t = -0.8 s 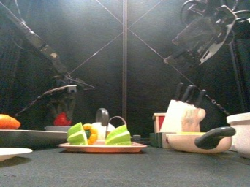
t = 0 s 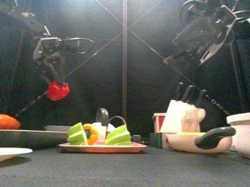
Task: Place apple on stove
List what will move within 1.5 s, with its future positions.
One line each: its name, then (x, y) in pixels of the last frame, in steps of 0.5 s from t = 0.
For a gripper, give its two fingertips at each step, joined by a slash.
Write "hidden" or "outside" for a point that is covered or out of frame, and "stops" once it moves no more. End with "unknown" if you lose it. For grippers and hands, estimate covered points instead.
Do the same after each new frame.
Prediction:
red apple: (58, 91) (38, 101) (29, 110) (27, 116)
left gripper: (62, 86)/(52, 86) (39, 94)/(31, 93) (31, 105)/(24, 103) (28, 112)/(22, 109)

